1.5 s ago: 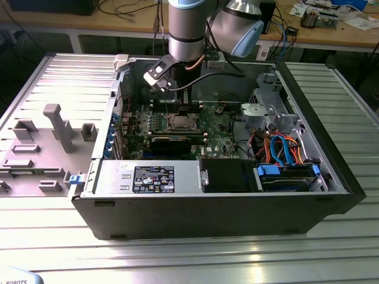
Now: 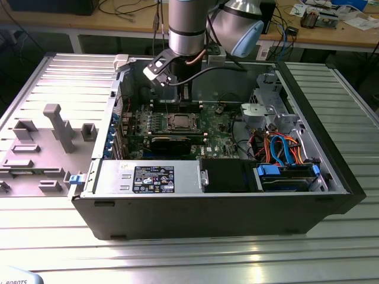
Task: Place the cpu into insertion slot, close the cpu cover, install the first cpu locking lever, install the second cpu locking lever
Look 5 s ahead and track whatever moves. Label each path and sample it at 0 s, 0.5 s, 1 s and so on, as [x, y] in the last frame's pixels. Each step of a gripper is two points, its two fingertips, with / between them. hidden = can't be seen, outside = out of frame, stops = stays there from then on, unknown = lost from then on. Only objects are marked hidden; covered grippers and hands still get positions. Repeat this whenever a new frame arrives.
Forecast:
gripper: [183, 111]/[183, 111] [183, 109]/[183, 109] [183, 108]/[183, 108] [183, 106]/[183, 106] [183, 105]/[183, 104] [183, 103]/[183, 103] stops

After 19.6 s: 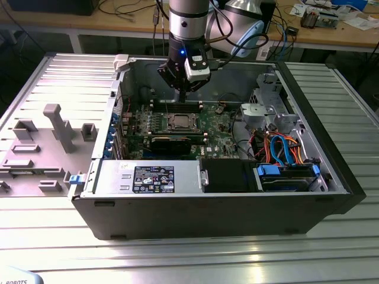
gripper: [183, 101]/[182, 101] [182, 101]/[182, 101] [181, 101]/[181, 101] [178, 101]/[178, 101] [178, 101]/[178, 101] [177, 101]/[177, 101] stops

